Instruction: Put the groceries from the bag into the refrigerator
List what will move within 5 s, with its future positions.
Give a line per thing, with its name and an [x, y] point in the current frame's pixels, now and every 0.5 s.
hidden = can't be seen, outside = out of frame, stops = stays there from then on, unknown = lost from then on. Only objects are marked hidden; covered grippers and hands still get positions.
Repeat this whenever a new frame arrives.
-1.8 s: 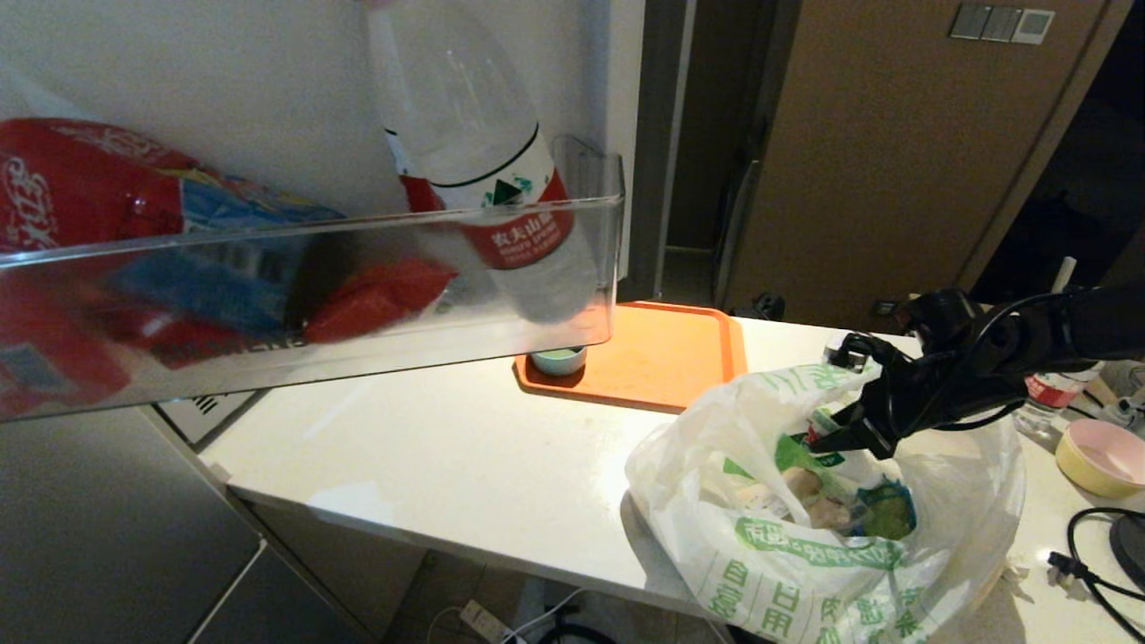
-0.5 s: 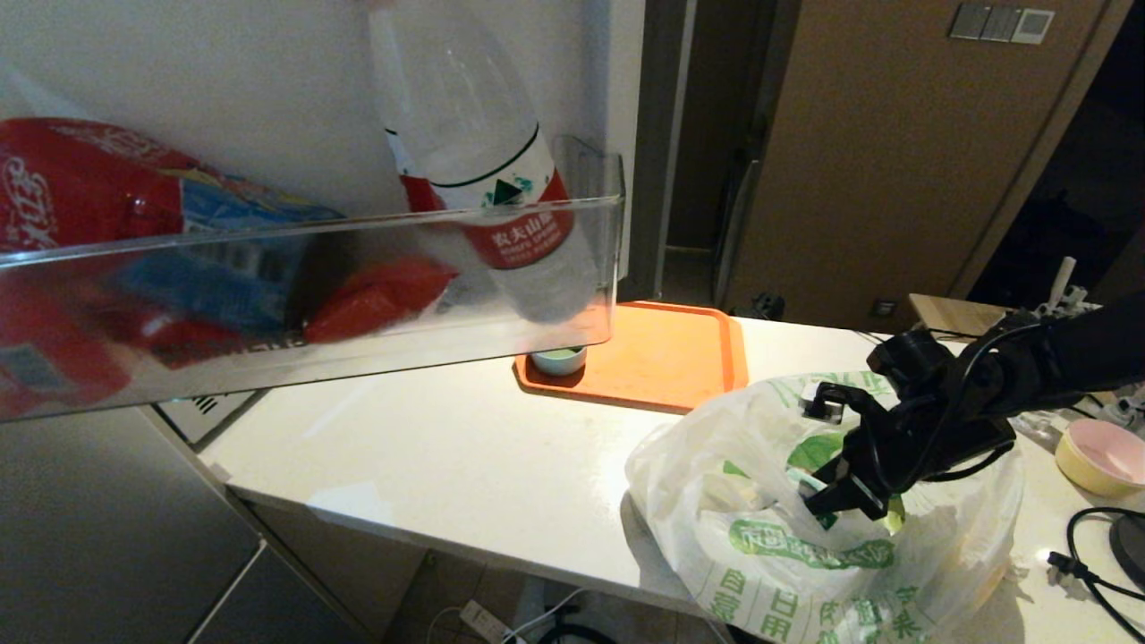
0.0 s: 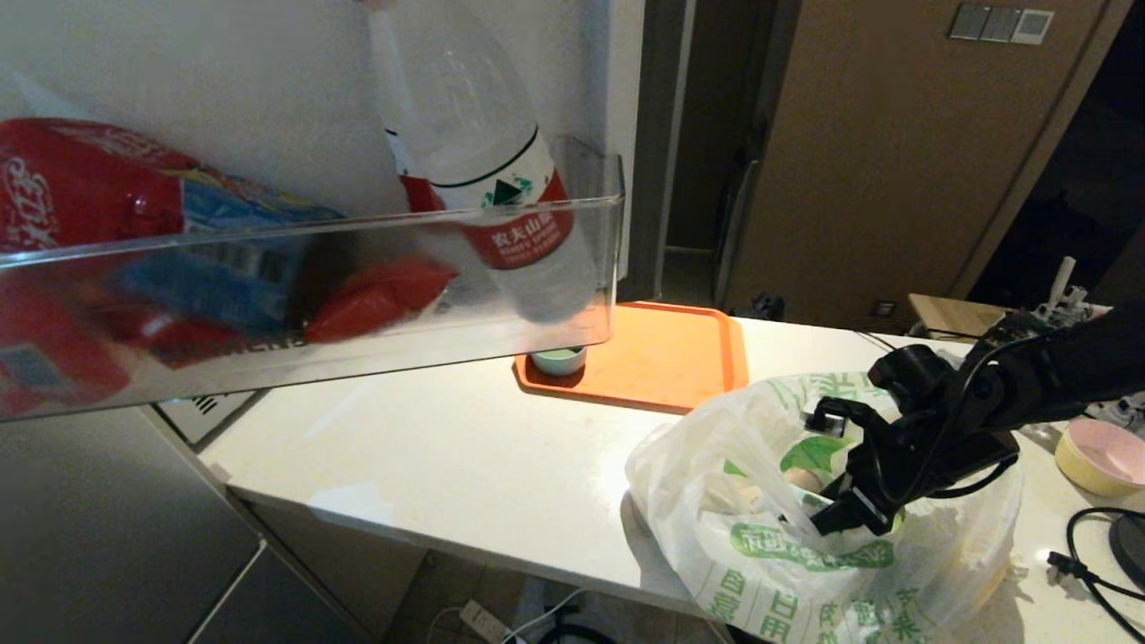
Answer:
white drink bottle with green label: [827, 519] [823, 525] [823, 522] [816, 522] [814, 523] [821, 524] [848, 526] stops
robot's right gripper: [831, 503] [833, 505] [837, 501] [829, 503] [825, 508] [847, 504] [883, 522] [891, 525] [880, 516] [872, 504] [852, 505]

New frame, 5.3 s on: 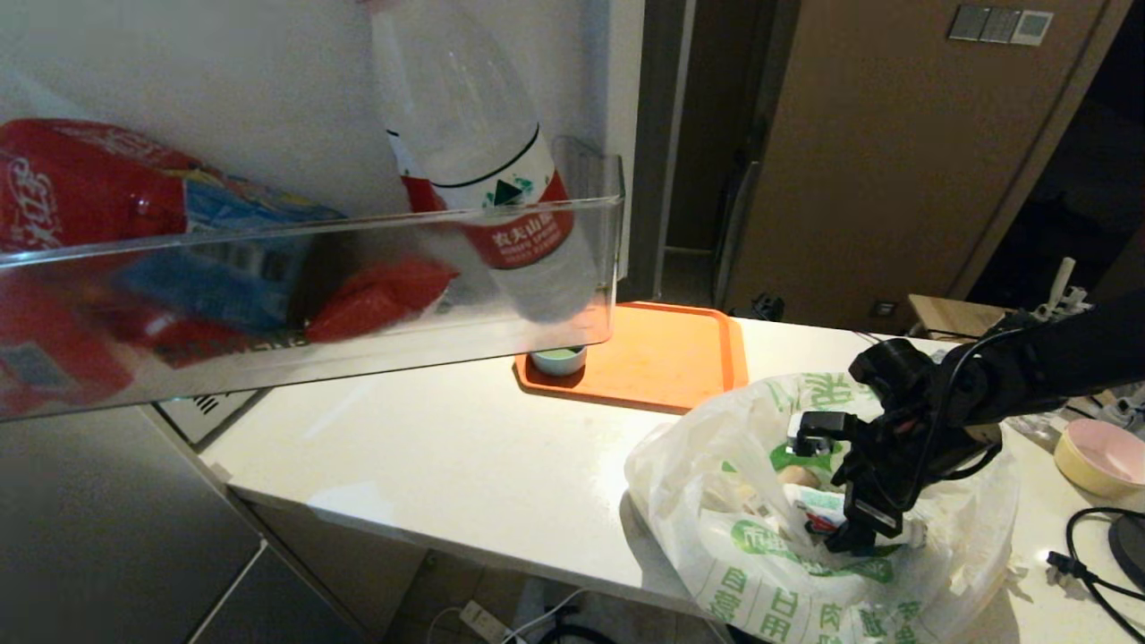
white drink bottle with green label: [852, 519] [850, 512] [869, 517] [890, 522] [911, 528] [920, 531] [930, 535] [897, 521] [857, 504] [820, 493] [796, 483]
robot's left gripper: outside outside outside outside outside outside outside outside outside [37, 615] [183, 567]
robot's right gripper: [846, 501] [842, 499] [847, 503] [879, 506] [903, 508] [900, 510] [930, 508] [910, 507] [854, 470] [816, 457] [788, 452]

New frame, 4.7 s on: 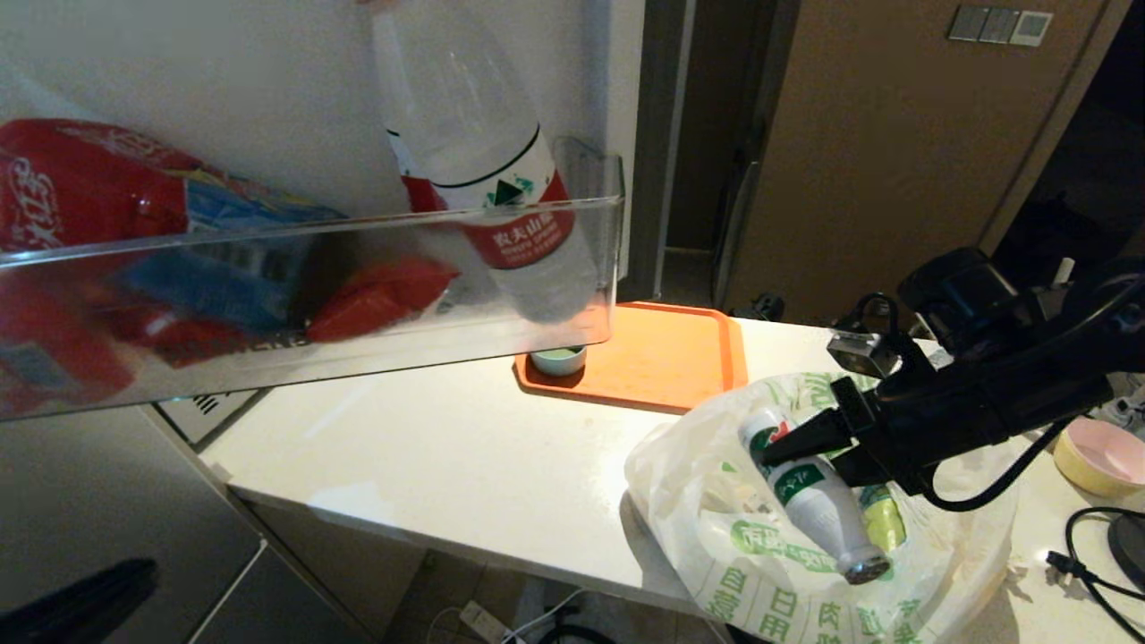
white drink bottle with green label: [810, 492] [789, 479] [761, 484] [734, 491] [709, 462] [687, 470] [670, 491] [667, 492] [665, 492] [656, 489] [646, 485]
robot's left gripper: [91, 578] [211, 585] [240, 584] [319, 532] [401, 529] [425, 540] [428, 531] [427, 500] [442, 511] [482, 483] [516, 482]
robot's right gripper: [806, 458] [781, 441] [752, 466] [722, 459] [700, 432] [674, 439] [648, 464] [646, 467] [645, 469] [633, 472] [627, 461]

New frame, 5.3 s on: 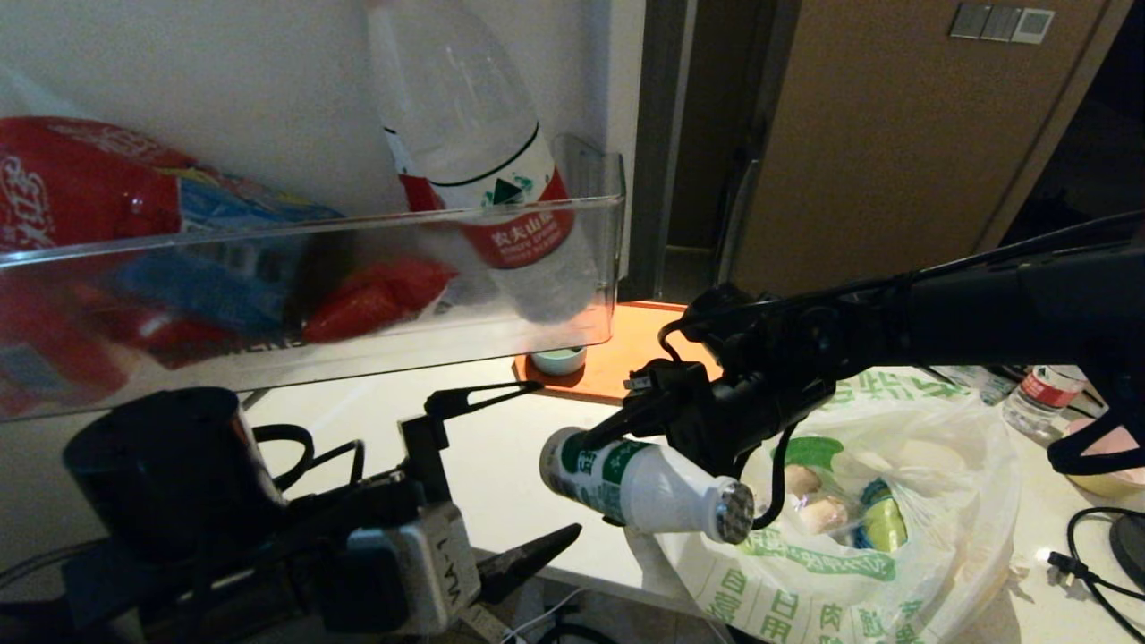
robot's left gripper: [530, 466] [556, 465] [585, 484] [592, 482] [597, 470] [596, 472] [594, 468] [597, 462] [599, 461] [604, 458] [606, 452]
robot's right gripper: [623, 462] [621, 462] [619, 463] [614, 472] [614, 474] [614, 474] [614, 477] [615, 477] [615, 478] [619, 484] [619, 487]

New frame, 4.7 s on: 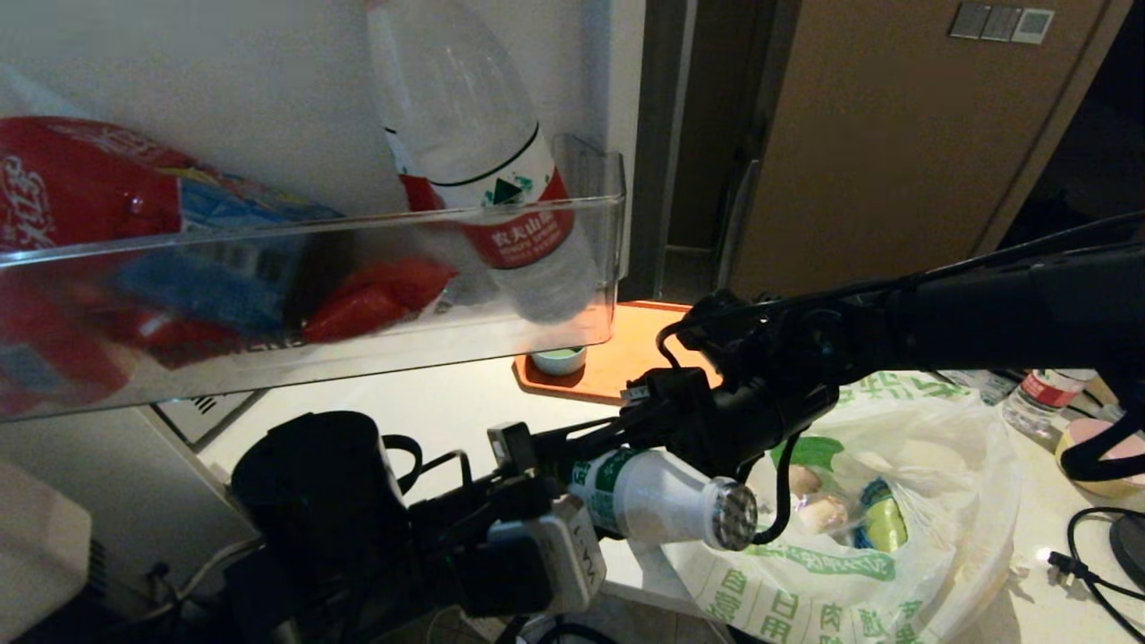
white drink bottle with green label: [648, 495] [644, 485] [612, 513] [537, 568] [387, 607] [269, 635] hidden hidden hidden hidden hidden
robot's left gripper: [605, 455] [605, 452] [584, 479] [515, 528] [390, 561] [301, 586] outside outside outside outside outside
robot's right gripper: [620, 484] [620, 488] [657, 475] [694, 503] [761, 544] [814, 530] [902, 577] [954, 610] [960, 632] [1007, 625] outside

